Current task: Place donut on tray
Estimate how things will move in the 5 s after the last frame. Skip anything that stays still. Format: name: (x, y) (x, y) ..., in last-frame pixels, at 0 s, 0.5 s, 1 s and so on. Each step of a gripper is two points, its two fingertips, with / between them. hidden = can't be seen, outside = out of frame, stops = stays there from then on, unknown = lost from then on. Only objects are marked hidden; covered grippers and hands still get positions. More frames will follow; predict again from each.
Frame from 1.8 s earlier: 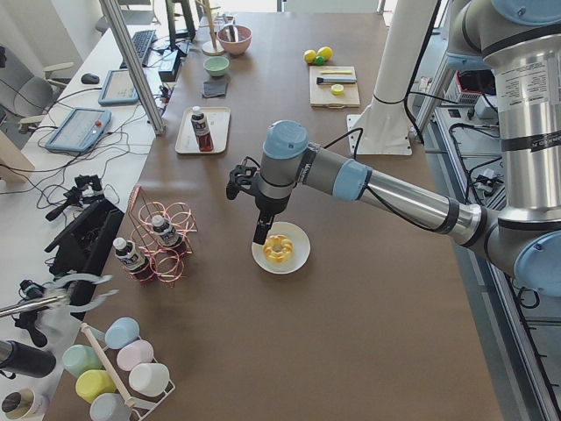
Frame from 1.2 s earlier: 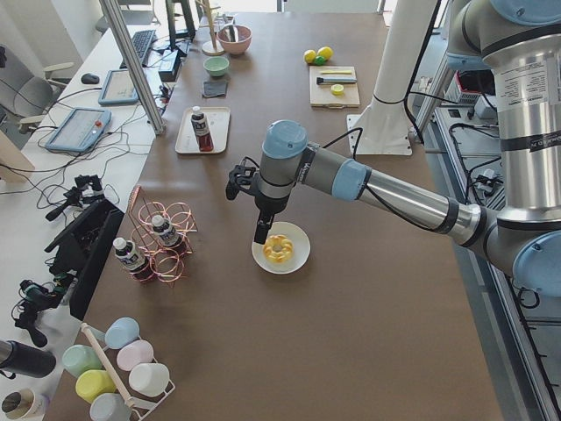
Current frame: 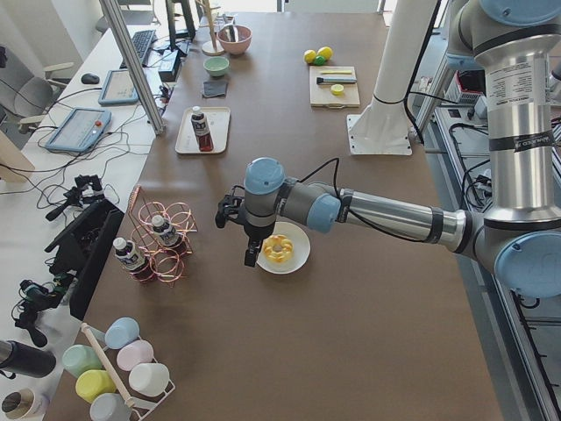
round white plate: (280, 247) (280, 247) (280, 247) (280, 247) (280, 247) (280, 247) (280, 248) (283, 230) (281, 194) (275, 150) (271, 113)
golden twisted donut: (278, 248) (278, 248) (278, 248) hidden hidden hidden hidden hidden (278, 197) hidden hidden
robot's left gripper: (249, 267)/(258, 241) (254, 275)/(260, 251) (260, 280)/(263, 259) (264, 282)/(267, 262) (267, 284)/(270, 268) (270, 283)/(272, 270) (272, 277)/(273, 273) (277, 263)/(278, 262) (275, 217)/(275, 216) (273, 169)/(273, 168) (268, 131)/(268, 130)
robot's right gripper: (287, 7)/(284, 1) (287, 7)/(284, 1) (287, 8)/(284, 2) (287, 8)/(284, 2) (288, 8)/(285, 3) (288, 8)/(285, 3) (289, 9)/(286, 3) (288, 8)/(285, 3) (278, 11)/(276, 5) (272, 24)/(273, 19) (273, 30)/(276, 27)

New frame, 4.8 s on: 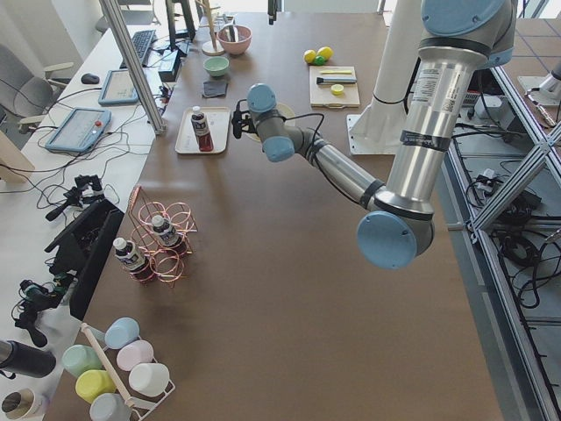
round white plate: (271, 123) (272, 98) (273, 74) (273, 70) (274, 66) (275, 63) (276, 63) (277, 62) (277, 61) (277, 61) (273, 63)
golden twisted donut: hidden hidden (271, 76) (272, 71) (273, 67) (274, 64) (275, 63) (276, 63) (276, 62) (277, 62) (273, 64)
robot's left gripper: (268, 146)/(268, 145) (273, 113)/(273, 112) (280, 94)/(280, 93) (281, 84)/(281, 83) (282, 80)/(282, 79) (283, 79)/(283, 79) (284, 78)/(284, 77) (284, 77)/(284, 77) (285, 77)/(285, 77) (285, 80)/(284, 73) (287, 84)/(284, 64)
robot's right gripper: (272, 29)/(275, 25) (274, 33)/(277, 31) (276, 39)/(279, 36) (277, 42)/(279, 39) (280, 45)/(282, 43) (283, 49)/(284, 46) (284, 52)/(286, 50) stops

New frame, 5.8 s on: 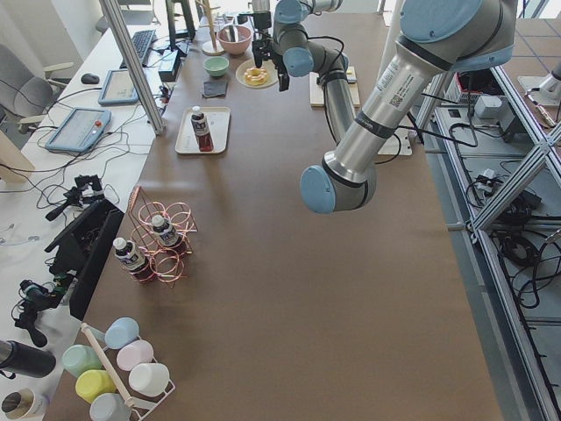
round white plate: (257, 74) (236, 87) (214, 100) (205, 109) (206, 114) (206, 119) stops
golden twisted donut: (256, 75) (234, 89) (211, 102) (201, 111) (203, 116) (204, 121) stops
robot's left gripper: (281, 91)/(278, 71) (285, 95)/(281, 75) (283, 96)/(278, 76) (284, 95)/(279, 75) (286, 95)/(281, 75) (279, 101)/(276, 81) (257, 126)/(261, 109) (243, 156)/(253, 138) (240, 192)/(255, 171) (245, 219)/(261, 195) (247, 234)/(262, 208)
robot's right gripper: (269, 63)/(269, 63) (239, 81)/(240, 80) (222, 96)/(223, 96) (225, 111)/(225, 111) (220, 112)/(223, 112) (212, 103)/(224, 99) (230, 74)/(239, 67) (250, 45)/(254, 36) (259, 17)/(259, 8) outside outside

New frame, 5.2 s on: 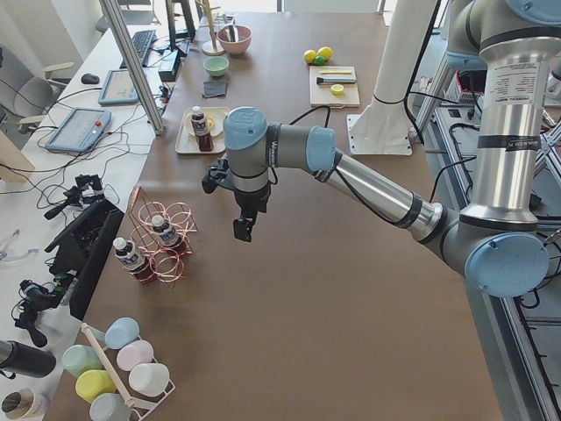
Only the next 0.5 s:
robot's left gripper: (249, 243)/(263, 216) (253, 263)/(267, 236)

